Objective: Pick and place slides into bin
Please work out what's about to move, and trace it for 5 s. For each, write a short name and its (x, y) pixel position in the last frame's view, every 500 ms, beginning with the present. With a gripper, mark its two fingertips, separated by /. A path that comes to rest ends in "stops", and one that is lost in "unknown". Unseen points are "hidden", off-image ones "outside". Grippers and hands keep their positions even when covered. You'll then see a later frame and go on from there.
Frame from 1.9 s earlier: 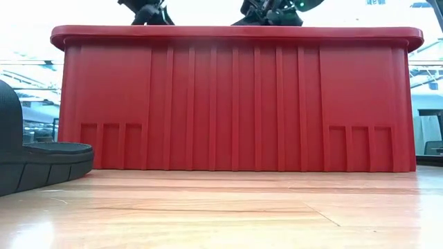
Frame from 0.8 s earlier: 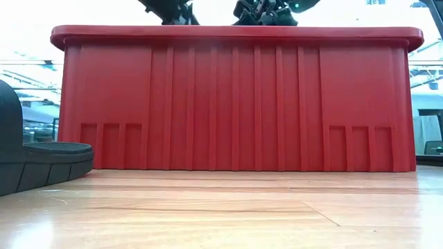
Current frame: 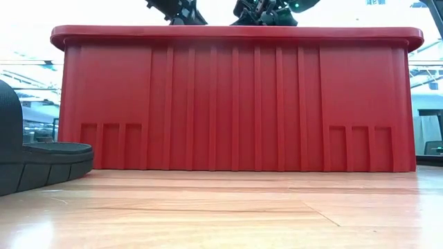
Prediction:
left gripper: (202, 62)/(215, 58) (200, 62)/(213, 58) (188, 65)/(203, 61) (170, 73)/(186, 70) (158, 82)/(174, 80) (151, 86)/(166, 86) (151, 88)/(165, 88) (151, 90)/(165, 90) (151, 89)/(165, 89) (150, 87)/(166, 87) (151, 83)/(171, 82)
right gripper: (220, 36)/(231, 42) (220, 36)/(231, 42) (226, 38)/(236, 44) (234, 42)/(244, 47) (234, 42)/(244, 47) (234, 42)/(244, 47) (234, 42)/(244, 47) (234, 41)/(243, 47) (232, 40)/(242, 45) stops

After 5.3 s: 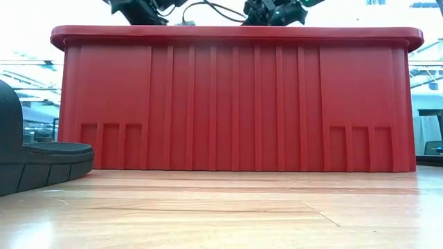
left gripper: (156, 79)/(176, 76) (158, 50)/(176, 46) outside outside outside outside outside outside outside outside outside
right gripper: (230, 36)/(241, 42) (257, 17)/(261, 18) outside outside outside outside outside outside outside outside outside

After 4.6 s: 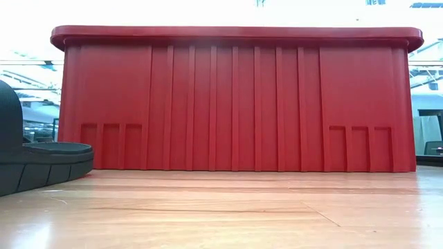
black slide sandal: (28, 151) (28, 151) (26, 149) (24, 146) (24, 147) (24, 147) (25, 148) (25, 146) (24, 142) (26, 125) (53, 79)

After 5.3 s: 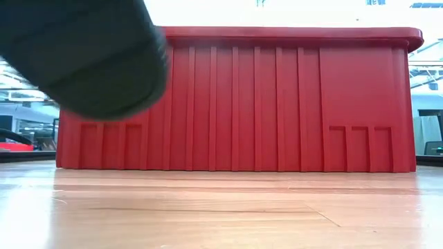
black slide sandal: (87, 43) hidden hidden (176, 10) (149, 19) hidden hidden hidden hidden hidden hidden
left gripper: outside outside outside outside outside (133, 64)/(143, 62) (122, 70)/(132, 69) (109, 78)/(119, 78) (106, 80)/(116, 79) (109, 76)/(119, 76) (112, 73)/(123, 72)
right gripper: outside outside outside outside outside (278, 6)/(282, 6) (277, 9)/(282, 9) (277, 12)/(282, 12) (277, 14)/(283, 14) stops

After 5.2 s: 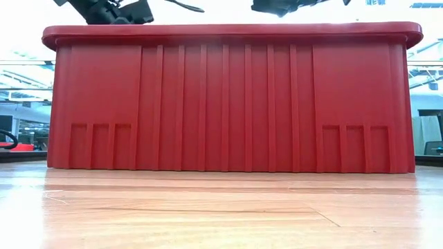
red plastic bin: (232, 97) (232, 97) (232, 97) (232, 97) (232, 97) (232, 97) (232, 97) (224, 97) stops
left gripper: (113, 72)/(125, 71) (105, 80)/(118, 80) (101, 91)/(113, 91) (100, 97)/(112, 97) (104, 100)/(117, 100) (110, 102)/(124, 102) (116, 104)/(130, 104) (111, 98)/(128, 98) (109, 82)/(129, 82) (114, 64)/(132, 63) (111, 35)/(124, 33)
right gripper: (278, 16)/(283, 17) (278, 18)/(283, 18) (278, 19)/(283, 19) (278, 19)/(283, 19) (279, 20)/(284, 20) (280, 23)/(285, 23) (280, 25)/(286, 25) stops

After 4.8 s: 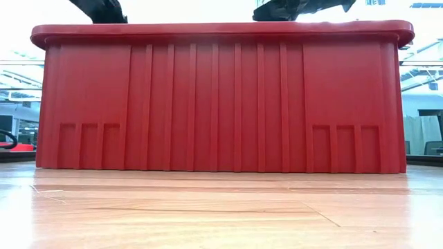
left gripper: (118, 55)/(136, 53) (101, 4)/(107, 4) outside outside outside outside outside outside outside outside outside
right gripper: (281, 26)/(287, 26) (281, 26)/(287, 26) (279, 28)/(285, 28) (277, 30)/(283, 30) (276, 31)/(282, 31) (275, 33)/(281, 33) (274, 33)/(281, 33) (274, 33)/(281, 33) (268, 31)/(275, 32) (258, 26)/(266, 30) (252, 24)/(260, 29)

